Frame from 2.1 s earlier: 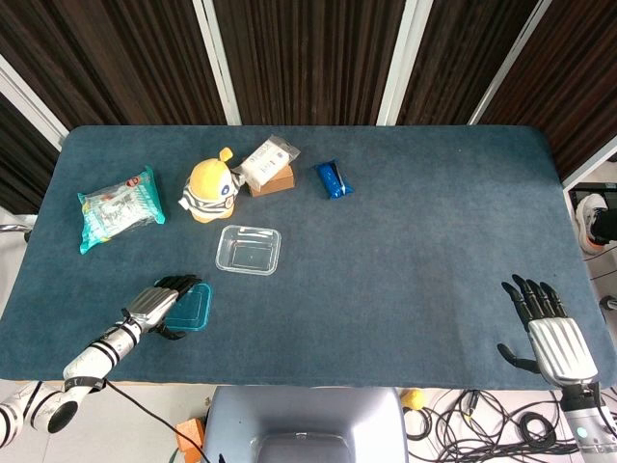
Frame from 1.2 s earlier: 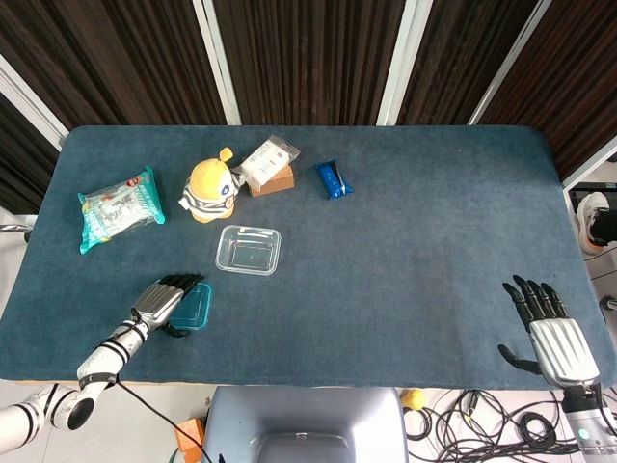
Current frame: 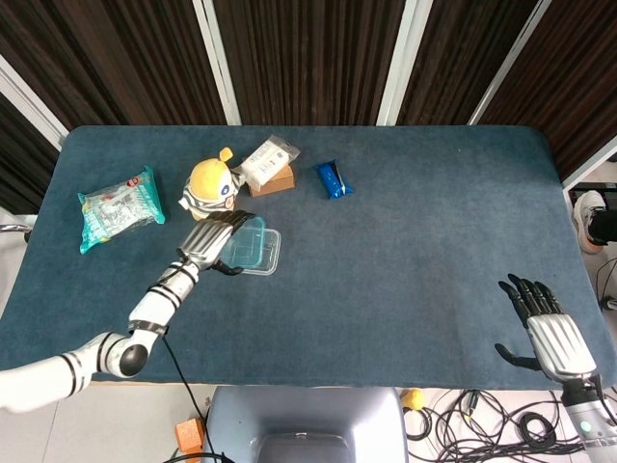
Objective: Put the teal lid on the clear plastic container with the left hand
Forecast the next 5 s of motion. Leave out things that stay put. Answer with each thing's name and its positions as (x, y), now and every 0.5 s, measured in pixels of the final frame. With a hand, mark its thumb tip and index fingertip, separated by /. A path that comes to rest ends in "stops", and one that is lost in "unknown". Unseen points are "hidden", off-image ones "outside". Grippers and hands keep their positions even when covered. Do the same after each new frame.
teal lid: (234, 241) (258, 243) (251, 249) (250, 250) (250, 249) (249, 246) stops
left robot hand: (242, 269)/(255, 215) (267, 268)/(280, 216) (259, 273)/(273, 222) (254, 274)/(268, 224) (255, 274)/(268, 222) (255, 272)/(269, 218) (255, 268)/(268, 216) (253, 272)/(272, 221) (238, 274)/(258, 224) (224, 278)/(242, 229) (222, 282)/(240, 232)
right robot hand: (496, 344)/(498, 282) (499, 342)/(502, 279) (501, 344)/(504, 280) stops

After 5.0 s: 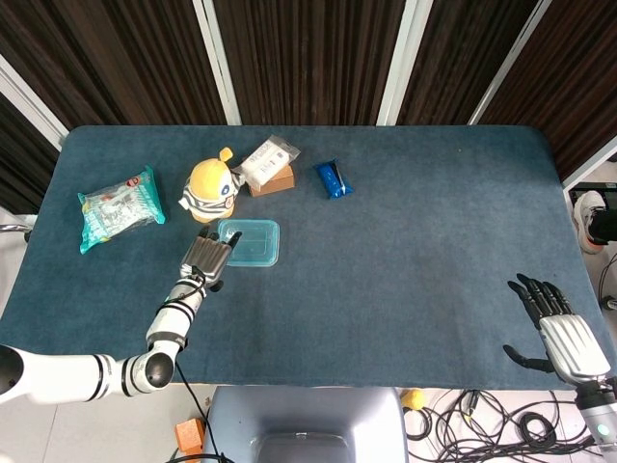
left robot hand: (222, 282)/(240, 232) (231, 280)/(251, 231) (258, 274)/(279, 230) (266, 278)/(288, 238) (268, 279)/(289, 240) (267, 271)/(288, 231) (260, 258)/(278, 221) (257, 255)/(274, 220) (257, 255)/(274, 221) (247, 251)/(262, 218) (230, 246)/(243, 212)

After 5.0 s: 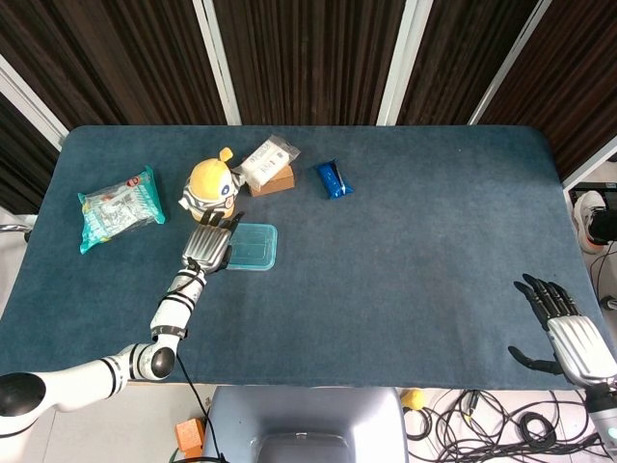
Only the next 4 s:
left robot hand: (230, 246)/(243, 212) (229, 248)/(243, 214) (236, 255)/(252, 220) (231, 269)/(248, 234) (232, 279)/(250, 244) (233, 281)/(251, 245) (232, 281)/(250, 244) (203, 295)/(218, 248) (129, 350)/(134, 301)
right robot hand: (509, 347)/(514, 282) (509, 347)/(514, 282) (508, 349)/(512, 283) (505, 350)/(509, 285) (505, 350)/(509, 285) (507, 349)/(511, 285) (508, 349)/(513, 284) (508, 350)/(512, 285) (498, 355)/(498, 291)

